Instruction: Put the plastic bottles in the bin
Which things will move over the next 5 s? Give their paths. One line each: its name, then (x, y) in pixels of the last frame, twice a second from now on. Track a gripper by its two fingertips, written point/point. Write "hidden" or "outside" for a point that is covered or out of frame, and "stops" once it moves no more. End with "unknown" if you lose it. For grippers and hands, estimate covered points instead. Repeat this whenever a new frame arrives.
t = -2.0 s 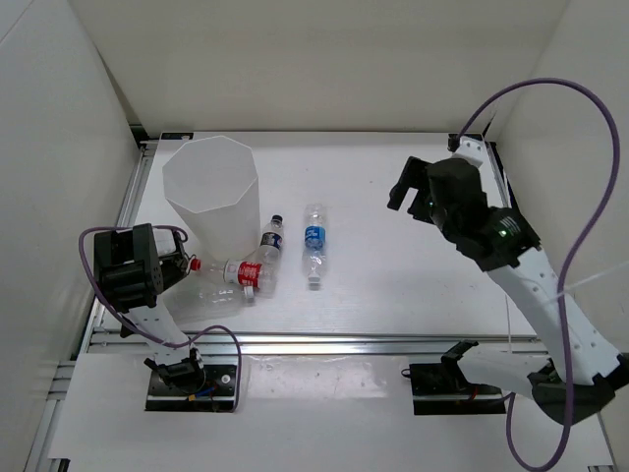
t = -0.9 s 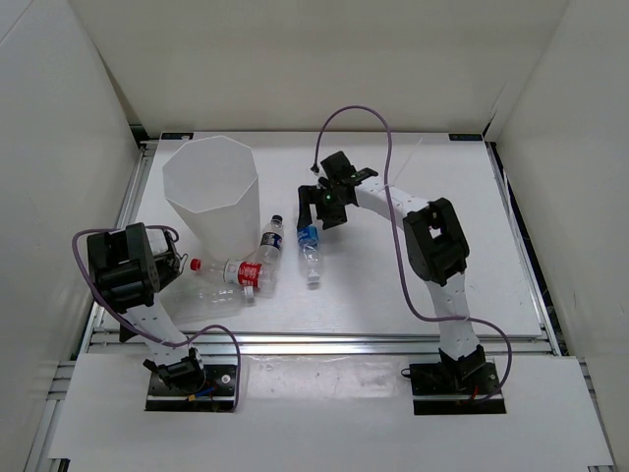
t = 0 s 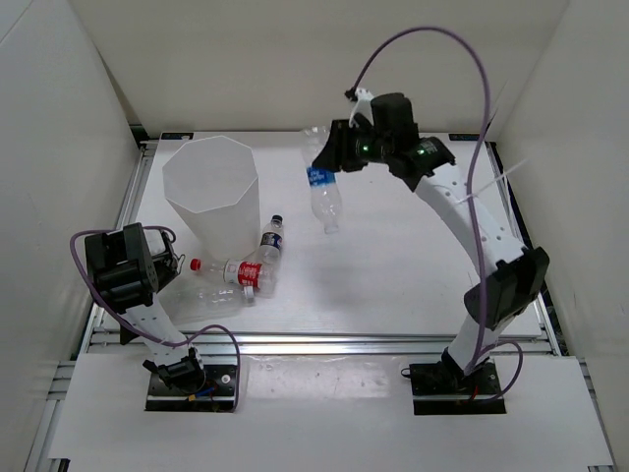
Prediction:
blue-label plastic bottle: (321, 180) (237, 135) (233, 184) (229, 204) stops
black-cap plastic bottle: (270, 244) (270, 244) (270, 244) (270, 244) (270, 244) (269, 247) (302, 256) (231, 112) (222, 184) hidden hidden
red-label plastic bottle: (236, 273) (236, 273) (236, 273) (236, 273) (236, 273) (235, 274) (232, 288) stops
robot's left gripper: (121, 343)/(117, 320) (121, 344)/(118, 320) (121, 344)/(118, 320) (118, 333)/(115, 310) (102, 325)/(97, 296) (107, 323)/(107, 292) (113, 329)/(114, 299) (121, 307)/(127, 270) (144, 301)/(157, 266) (188, 320)/(200, 286) (194, 320)/(203, 287)
robot's right gripper: (313, 165)/(324, 164) (227, 122)/(237, 115) (203, 152)/(229, 131) (296, 196)/(325, 185) (293, 224)/(315, 231) (260, 228)/(276, 239) (301, 247)/(312, 256) (237, 93)/(252, 86) (226, 173)/(252, 158) (281, 182)/(307, 163) (285, 212)/(310, 196)

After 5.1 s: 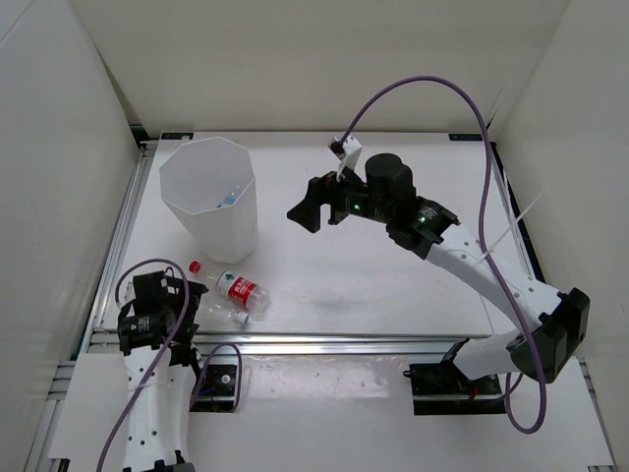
clear unlabelled plastic bottle: (208, 309) (206, 308) (175, 275) (122, 206) (159, 174) (204, 194) (200, 210) stops
red-label plastic bottle: (232, 288) (232, 288) (232, 288) (232, 288) (232, 288) (232, 288) (232, 288) (232, 288) (231, 286) (196, 216) (164, 137)
robot's left gripper: (196, 323)/(205, 290) (198, 326)/(204, 294) (190, 317)/(194, 296) (109, 213)/(116, 188) (148, 163)/(166, 140) (119, 173)/(145, 141) (204, 299)/(219, 272) (217, 298)/(230, 271) (228, 290)/(236, 274) (177, 244)/(185, 226) (152, 137)/(180, 112)
robot's right gripper: (288, 213)/(313, 197) (294, 220)/(319, 203) (300, 222)/(324, 204) (300, 223)/(324, 205) (306, 237)/(330, 220) (309, 246)/(332, 229) (313, 260)/(336, 244) (317, 266)/(340, 249) (323, 267)/(346, 250) (327, 264)/(351, 248) (333, 270)/(357, 254)

